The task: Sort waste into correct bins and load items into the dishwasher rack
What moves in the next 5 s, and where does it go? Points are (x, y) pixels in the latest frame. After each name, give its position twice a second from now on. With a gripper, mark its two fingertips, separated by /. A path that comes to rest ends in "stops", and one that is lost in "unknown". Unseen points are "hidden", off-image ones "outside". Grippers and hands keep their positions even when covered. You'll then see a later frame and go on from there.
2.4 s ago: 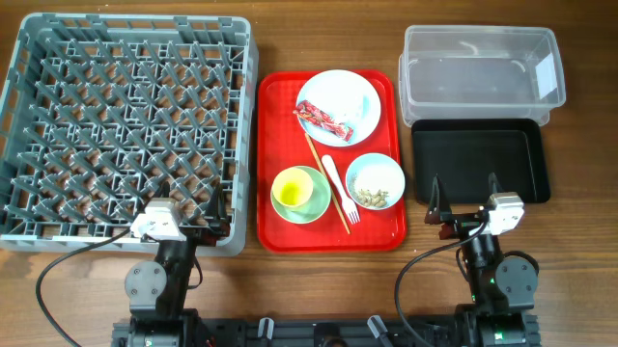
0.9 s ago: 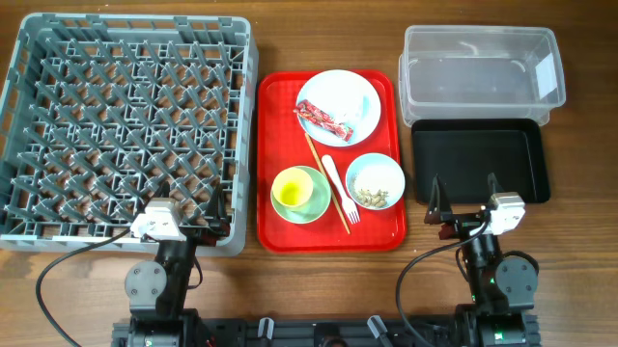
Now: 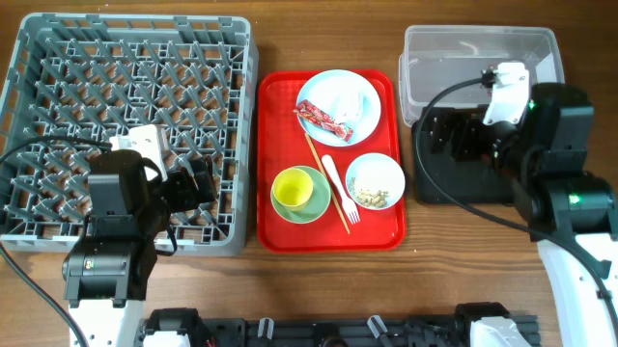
crumpled white napkin: (349, 105) (349, 105) (349, 105) hidden (438, 88) stops
red wrapper: (323, 120) (323, 120) (323, 120) (323, 120) (323, 120) (323, 120) (323, 120) (323, 120) (323, 120) (350, 90) (443, 90)
robot's right gripper: (423, 112)/(474, 109) (355, 68)/(406, 60) (337, 103)/(367, 106) (366, 86)/(368, 87) (426, 25)/(470, 47) (316, 125)/(352, 104) (319, 137)/(352, 115) (318, 129)/(350, 108) (320, 134)/(350, 116) (344, 115)/(344, 115) (433, 44)/(469, 69)

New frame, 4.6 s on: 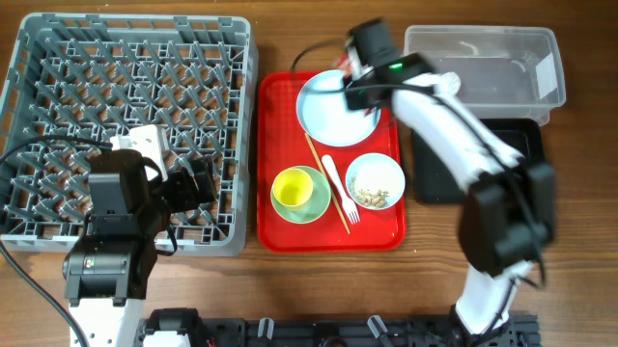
red wrapper: (355, 84) (464, 92) hidden hidden (466, 93) (466, 93) (466, 93) hidden (466, 93) stops
light blue bowl: (375, 181) (375, 181) (375, 181) (375, 181) (375, 181) (375, 181) (380, 184) (422, 158) (438, 148) (451, 137) (474, 129)
rice and food scraps: (374, 189) (374, 189) (374, 189) (374, 189) (374, 189) (374, 189) (380, 192) (423, 166) (444, 159) (456, 164) (464, 164)
robot's right gripper: (361, 92)/(361, 92) (428, 45)/(469, 69) (408, 113)/(455, 124) (352, 145)/(395, 155) (337, 163)/(369, 173) (341, 169)/(356, 174) (355, 177)/(356, 178) (392, 143)/(393, 143) (431, 136)/(431, 136) (457, 116)/(457, 116) (503, 108)/(503, 108)

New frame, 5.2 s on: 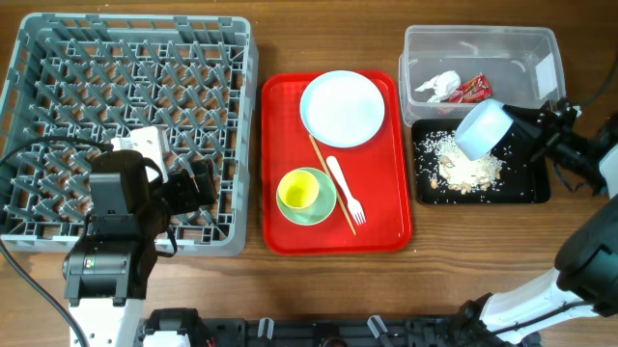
light blue bowl: (483, 129) (435, 123) (388, 116) (340, 110) (336, 117) (331, 124) stops
yellow cup: (298, 191) (298, 191) (298, 191) (298, 191) (298, 191) (298, 191) (309, 166) (327, 125) (307, 130) (306, 136) (306, 136)
robot's left gripper: (158, 173)/(209, 163) (158, 173)/(209, 163) (158, 173)/(209, 164) (158, 173)/(209, 164) (158, 173)/(209, 164) (158, 173)/(209, 164) (158, 173)/(209, 164) (228, 135)/(263, 143) (304, 123)/(301, 161) (308, 130)/(306, 158) (300, 125)/(298, 155)
robot's right gripper: (502, 109)/(502, 109) (466, 138)/(467, 138) (386, 115)/(386, 115) (321, 128)/(321, 128) (297, 133)/(338, 117) (310, 180)/(332, 176) (319, 194)/(320, 194) (345, 129)/(346, 129) (321, 136)/(321, 136) stops

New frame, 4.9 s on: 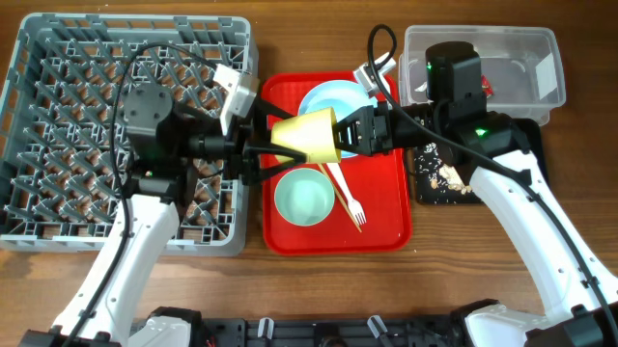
yellow cup: (306, 136) (306, 135) (305, 134) (281, 123) (214, 125) (159, 163) (153, 184) stops
green bowl: (304, 197) (304, 197) (304, 197) (304, 197) (304, 197) (304, 197) (304, 197) (304, 197) (304, 197) (293, 182) (241, 119)
robot's left gripper: (306, 128)/(304, 158) (297, 126)/(295, 154) (296, 130)/(294, 150) (268, 119)/(271, 131) (200, 145)/(217, 138) (130, 183)/(157, 172) (128, 197)/(176, 179) (174, 139)/(224, 131) (313, 183)/(346, 197) (331, 207)/(331, 207) (244, 117)/(244, 117)
robot's right gripper: (321, 140)/(321, 140) (321, 139)/(321, 140) (320, 139)/(321, 140) (324, 128)/(331, 134) (381, 152)/(406, 160) (407, 148)/(440, 153) (408, 151)/(441, 156) (412, 144)/(461, 158) (457, 140)/(505, 165) stops

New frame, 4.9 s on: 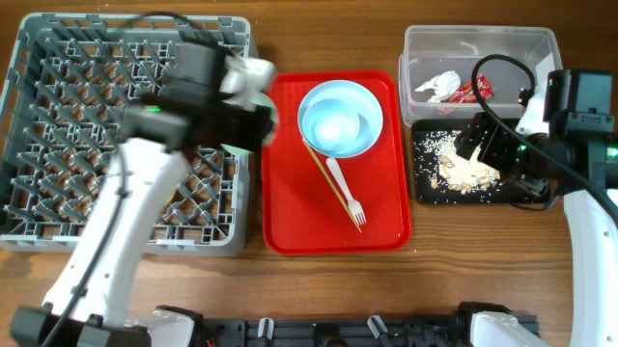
light blue bowl: (331, 124) (331, 124) (331, 124) (331, 124) (331, 124) (331, 124) (324, 120) (264, 78) (211, 61) (199, 67) (191, 68)
green bowl: (248, 123) (214, 101) (190, 103) (176, 124) stops
wooden chopstick: (332, 185) (332, 185) (332, 185) (332, 185) (332, 185) (332, 185) (324, 190) stops
robot's left gripper: (272, 126)/(272, 126) (218, 97)/(218, 97) (186, 103)/(188, 101) (140, 126)/(148, 106) (246, 104)/(282, 109) (334, 118)/(365, 137) (340, 136)/(340, 136) (277, 65)/(277, 65) (205, 58)/(205, 58) (196, 62)/(196, 62) (183, 64)/(183, 64)
robot's right gripper: (457, 141)/(505, 165) (457, 141)/(505, 165) (457, 144)/(505, 169) (457, 144)/(505, 169) (473, 150)/(525, 174) stops

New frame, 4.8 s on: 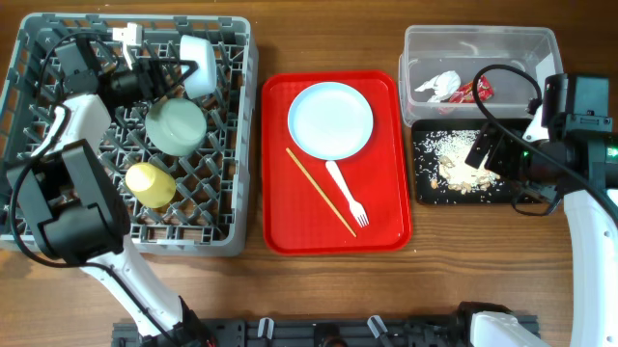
light blue bowl: (198, 67) (180, 71) (164, 74) hidden (164, 74) stops
wooden chopstick: (321, 193) (321, 193) (321, 193) (321, 193) (321, 193) (318, 194) (309, 198) (264, 161) (236, 154) hidden (237, 150)
robot's left gripper: (196, 65)/(196, 65) (126, 67)/(121, 60) (151, 50)/(144, 34) (256, 112)/(298, 105) (286, 182)/(331, 176) (295, 194)/(317, 192) (307, 191)/(307, 191) (272, 141)/(273, 141) (221, 129)/(236, 131) (292, 151)/(326, 153) (343, 208)/(373, 211)

